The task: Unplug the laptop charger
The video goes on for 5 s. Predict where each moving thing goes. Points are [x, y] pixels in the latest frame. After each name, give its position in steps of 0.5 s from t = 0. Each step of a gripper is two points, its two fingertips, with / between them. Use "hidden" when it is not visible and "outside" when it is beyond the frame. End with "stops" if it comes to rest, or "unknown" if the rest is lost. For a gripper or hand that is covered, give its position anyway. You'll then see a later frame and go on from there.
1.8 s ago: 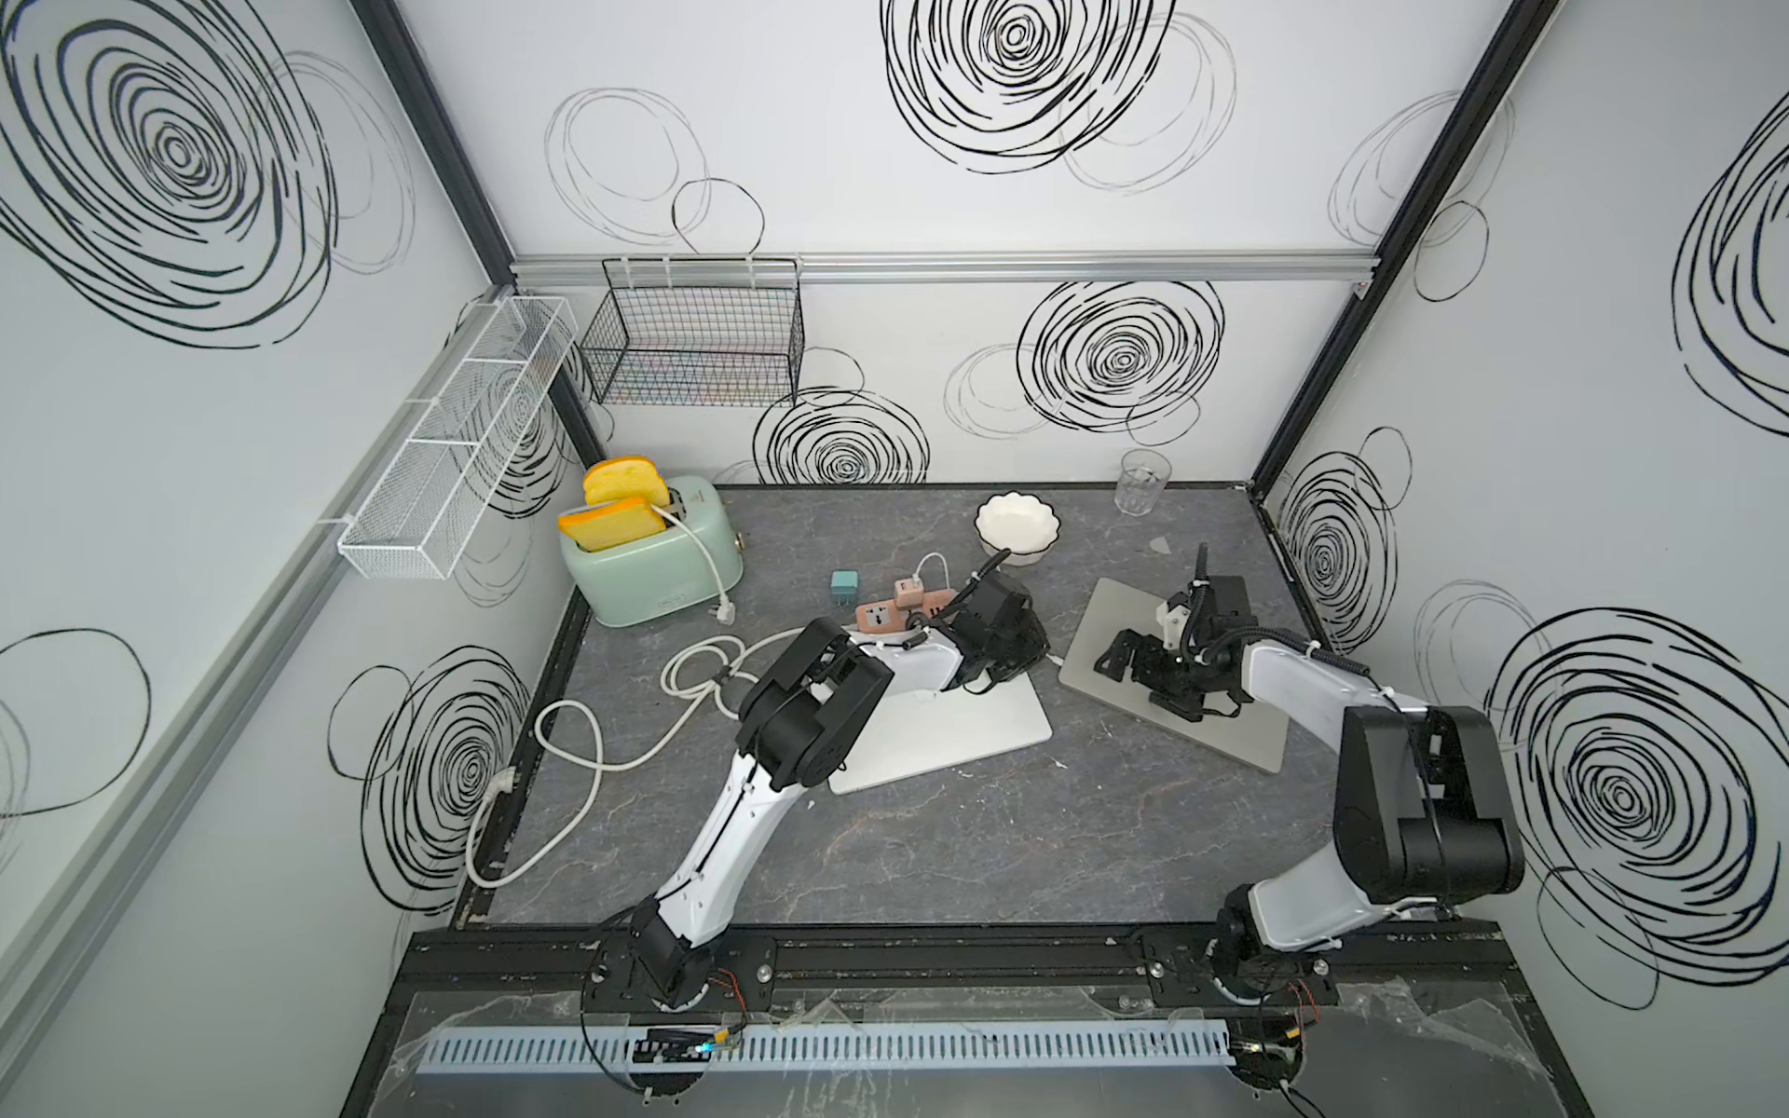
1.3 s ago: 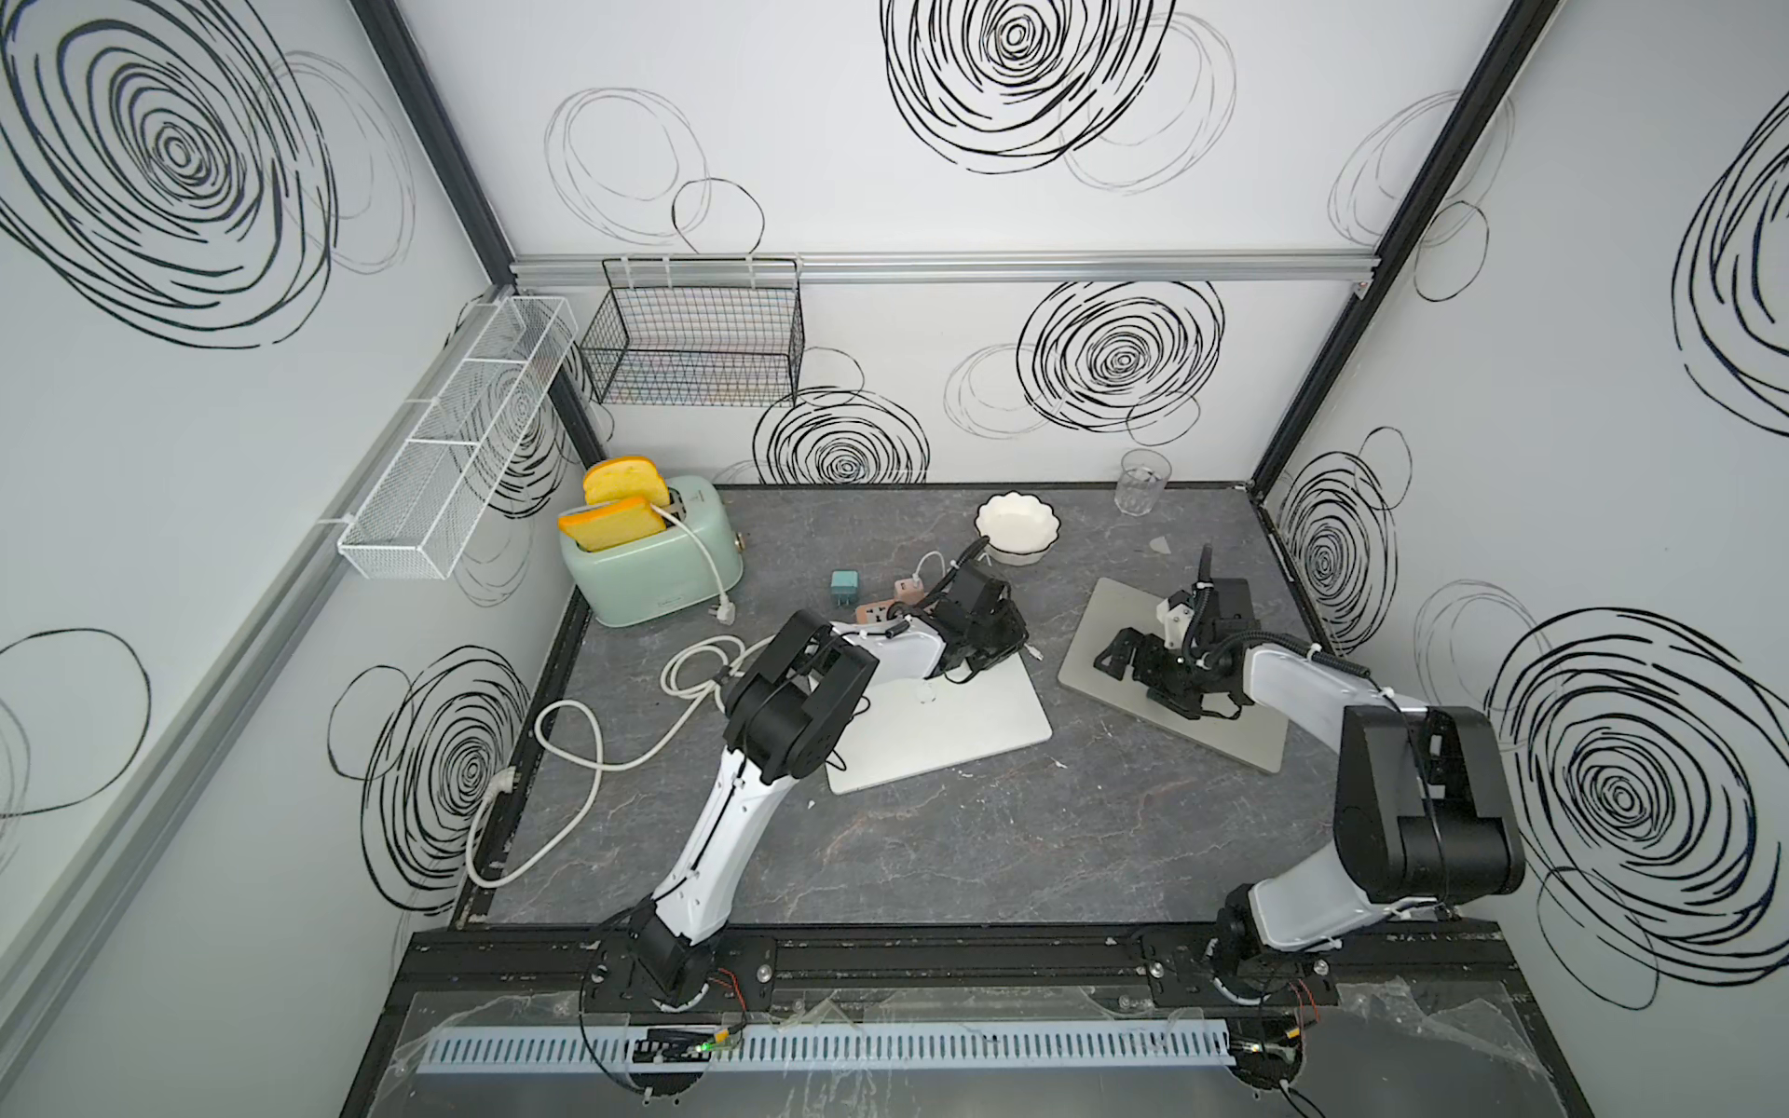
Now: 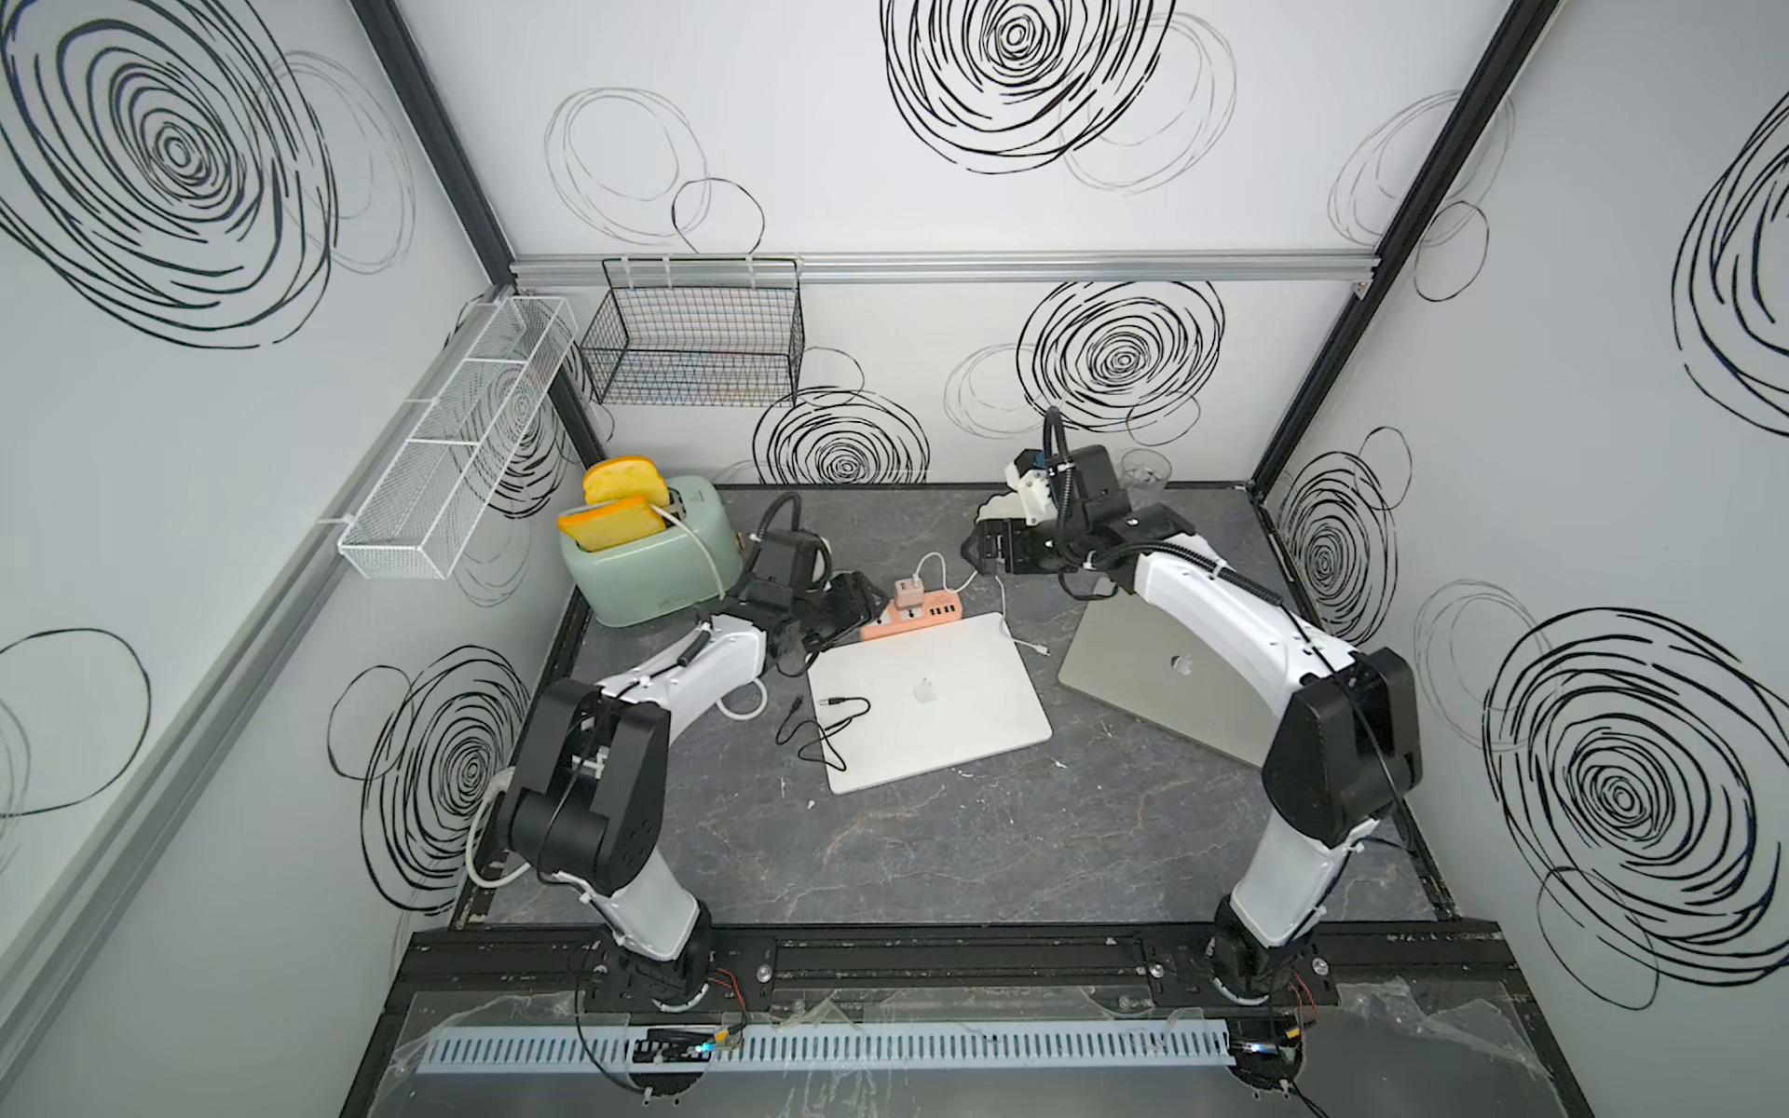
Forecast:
right gripper: [967, 562]/[970, 537] [944, 567]/[948, 543] [920, 572]/[926, 549] [914, 573]/[920, 551] [903, 577]/[912, 557] stops

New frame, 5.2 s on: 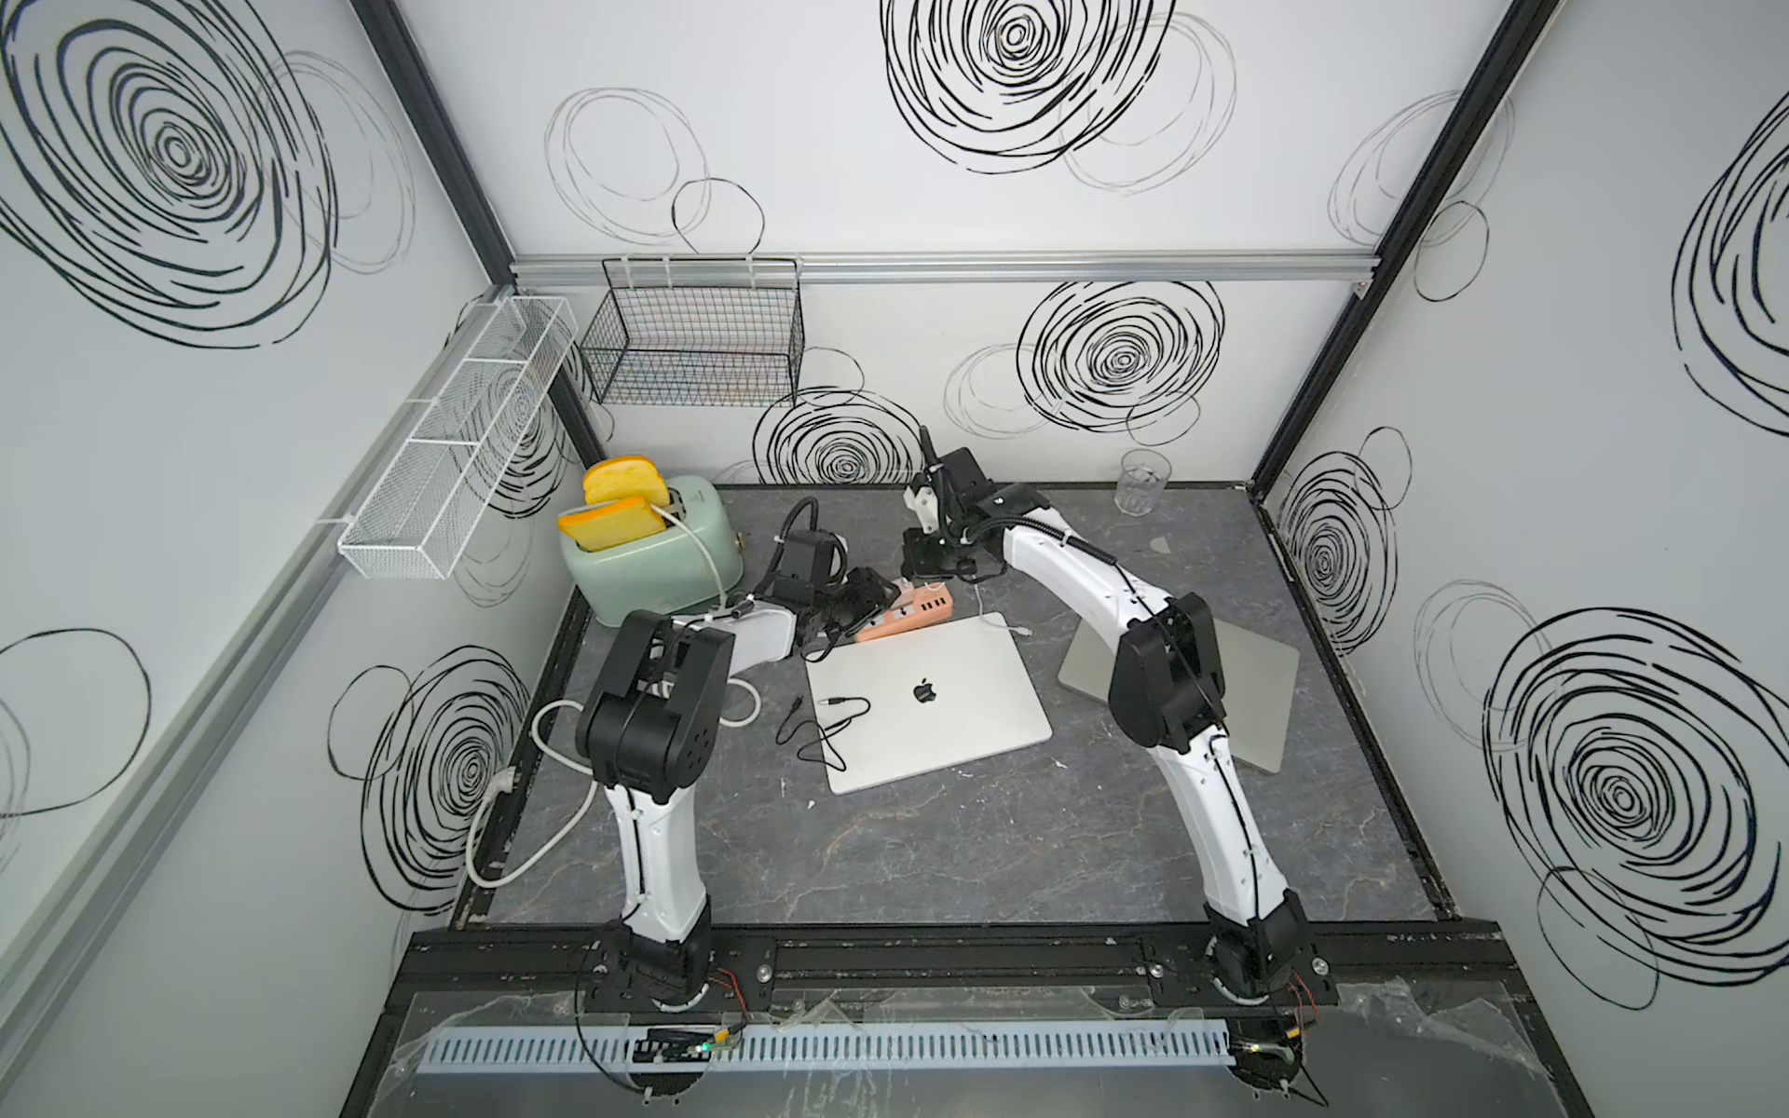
thin white charging cable: [976, 598] [974, 586] [996, 585] [1024, 600] [1029, 599] stops
left gripper: [883, 609]/[897, 590] [886, 609]/[900, 590] [889, 609]/[903, 590] [893, 608]/[907, 589] [858, 607]/[870, 586] [830, 620]/[836, 595] [816, 632]/[813, 603] [814, 632]/[811, 601] [835, 628]/[835, 601] [861, 624]/[866, 601] [867, 626]/[874, 603]
right gripper: [903, 576]/[908, 565] [926, 549]/[932, 538] [1014, 576]/[1020, 565] [1033, 620]/[1039, 607] [1016, 610]/[1024, 587] [964, 570]/[968, 544] [904, 582]/[910, 554] [880, 584]/[888, 556] [879, 589]/[887, 563] stops

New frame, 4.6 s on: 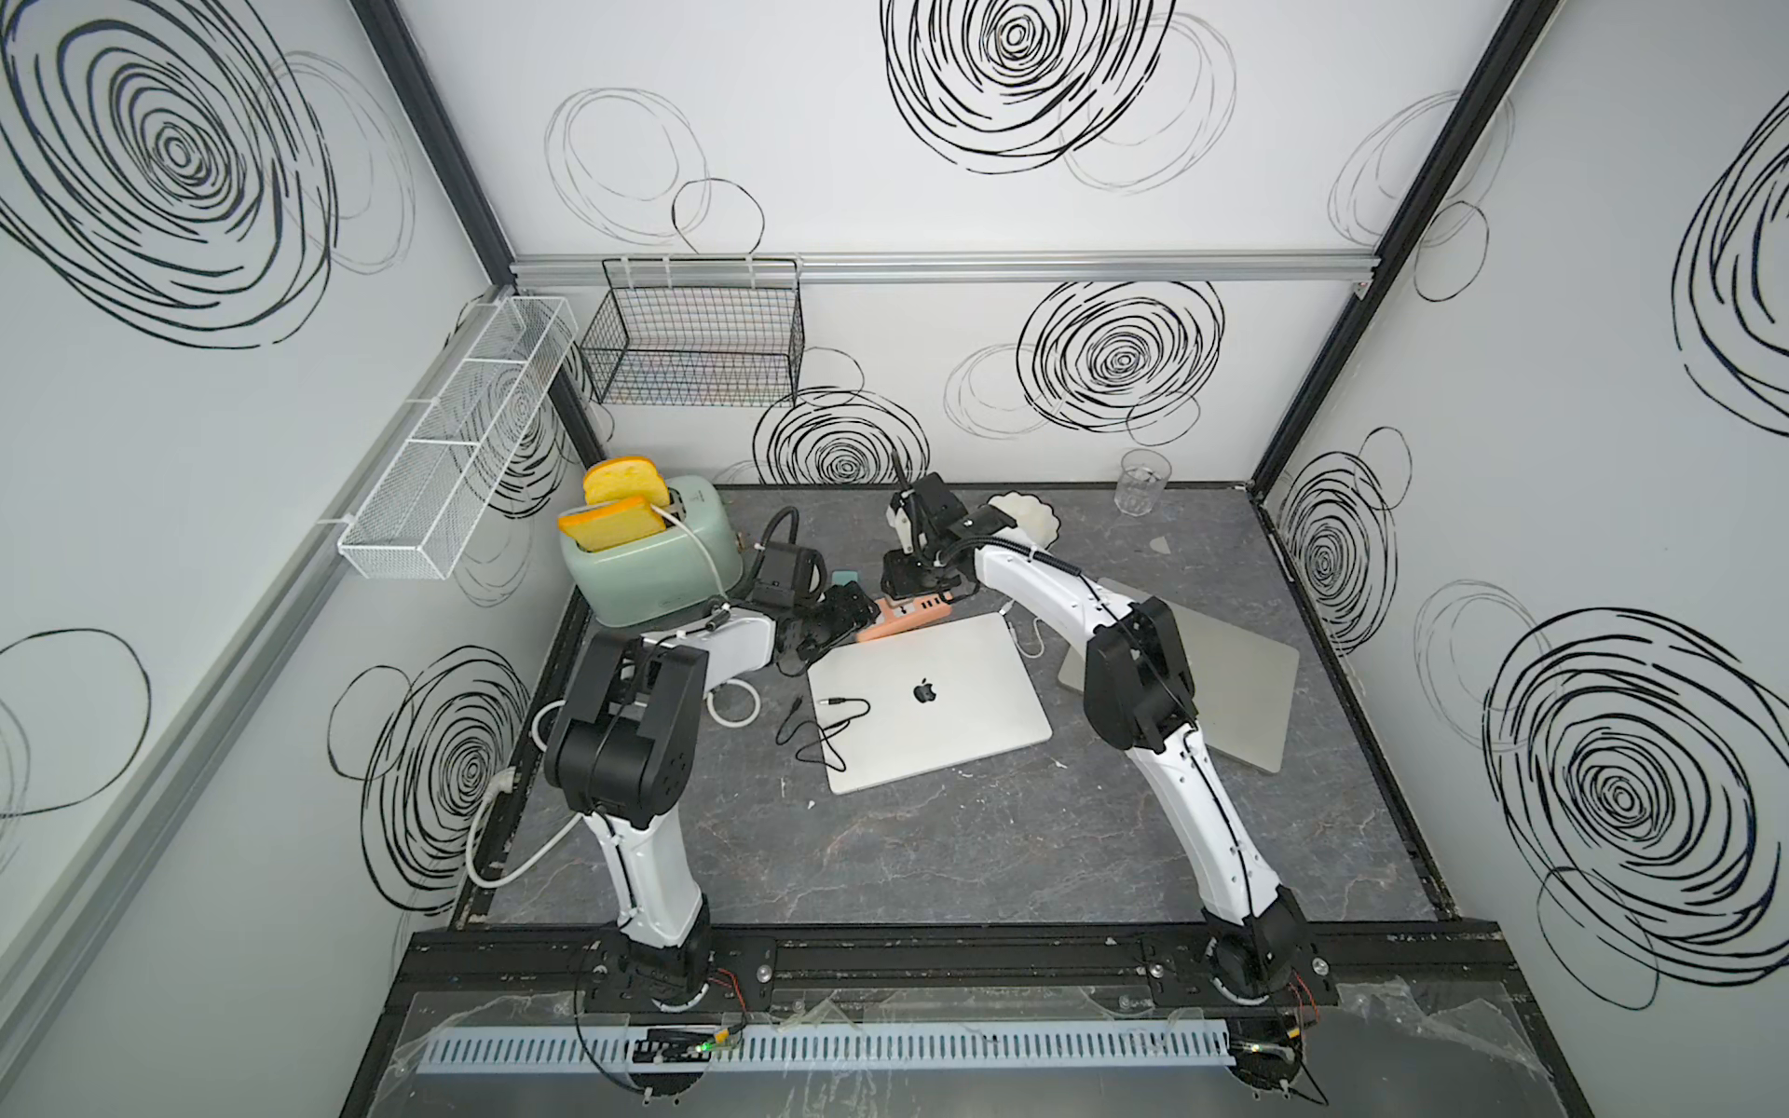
pink charger adapter: [900, 593] [902, 592] [904, 591] [906, 589] [910, 588] [915, 585] [923, 582] [928, 581] [932, 579] [937, 572] [939, 564]
right gripper: [886, 595]/[892, 573] [888, 595]/[894, 574] [890, 595]/[896, 575] [893, 595]/[898, 575] [898, 593]/[904, 574] [902, 591]/[908, 571] [909, 588]/[914, 568] [916, 587]/[922, 567] [921, 585]/[926, 565] stops

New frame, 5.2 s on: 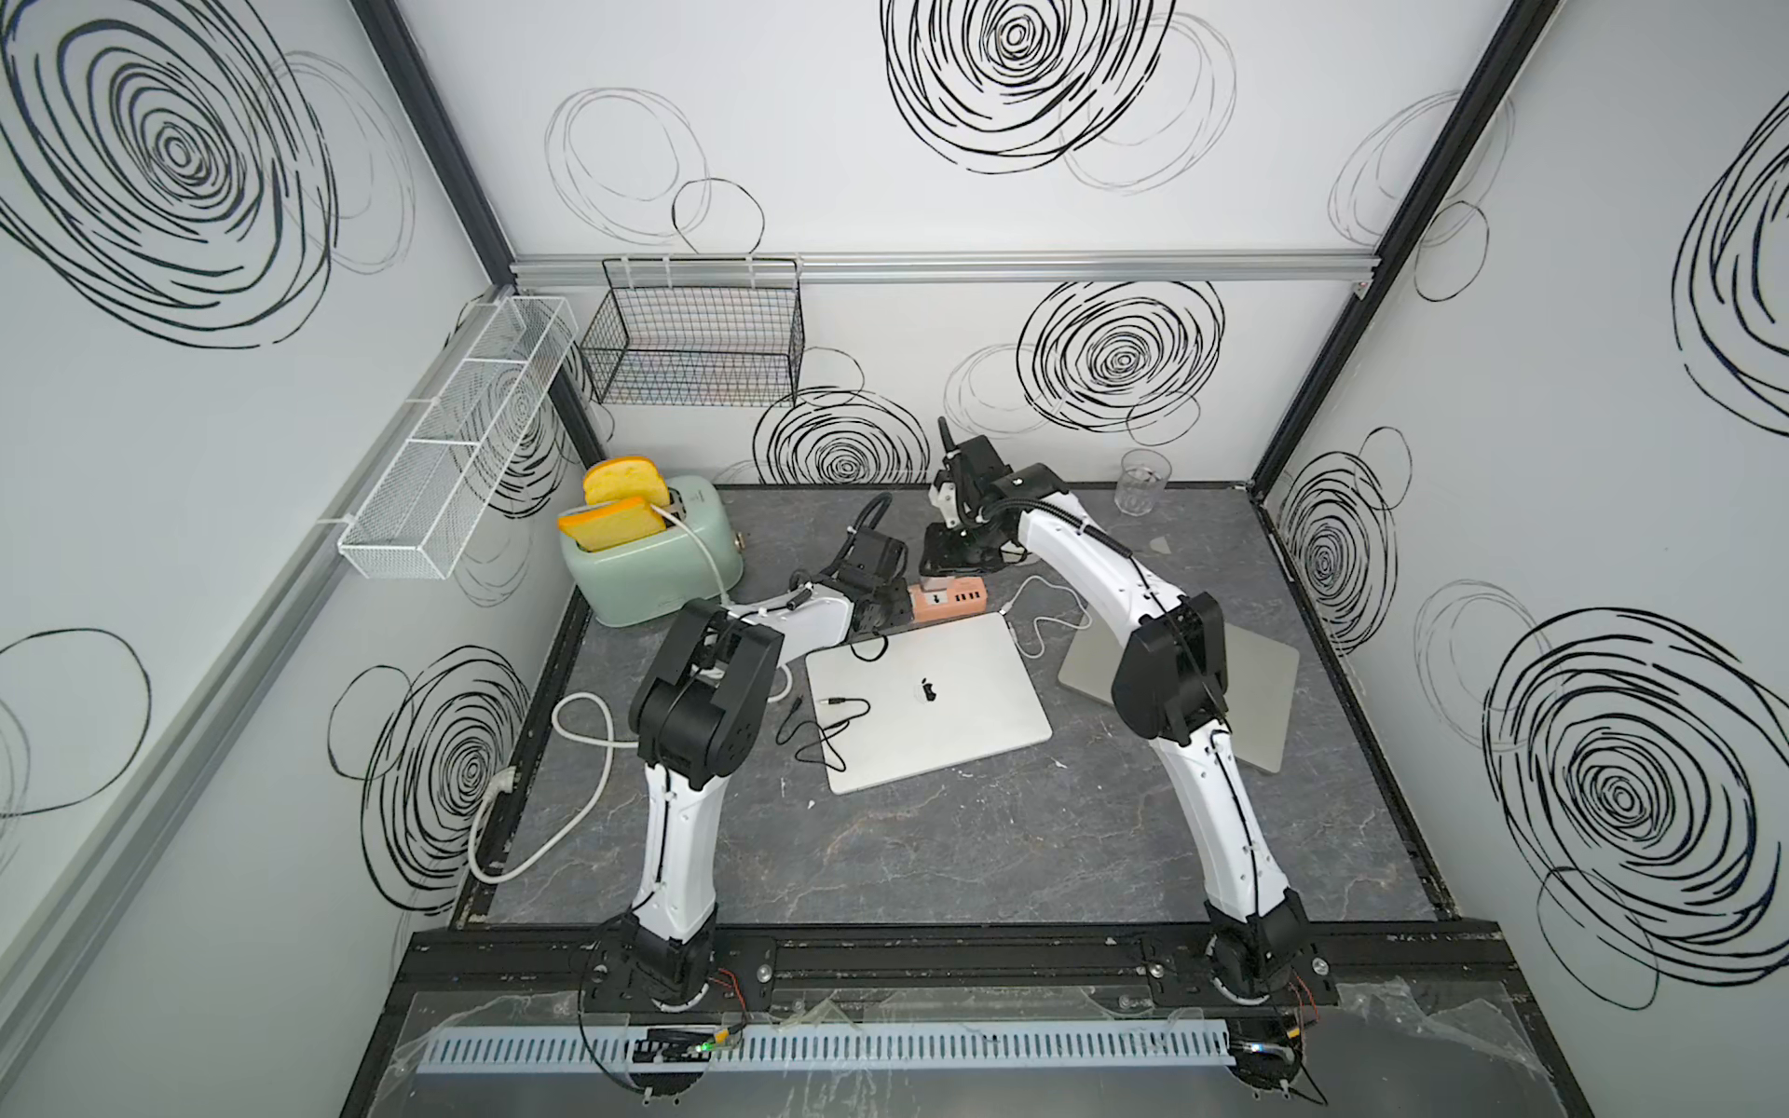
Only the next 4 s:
pink charger adapter: [939, 562] [1055, 619] [1052, 637] [1054, 651] stops
left gripper: [900, 623]/[906, 601] [905, 626]/[908, 598] [908, 627]/[911, 593] [892, 623]/[892, 579] [846, 657]/[842, 607] [814, 683]/[809, 635] [779, 684]/[770, 632] [759, 694]/[754, 644] [773, 696]/[768, 648]
right gripper: [925, 570]/[931, 551] [1043, 617]/[1051, 600] [1036, 626]/[1044, 603] [1032, 626]/[1040, 593] [1036, 596]/[1048, 565] [1114, 605]/[1106, 567] [1154, 664]/[1144, 617] [1148, 681]/[1141, 633] [1144, 687]/[1143, 637]

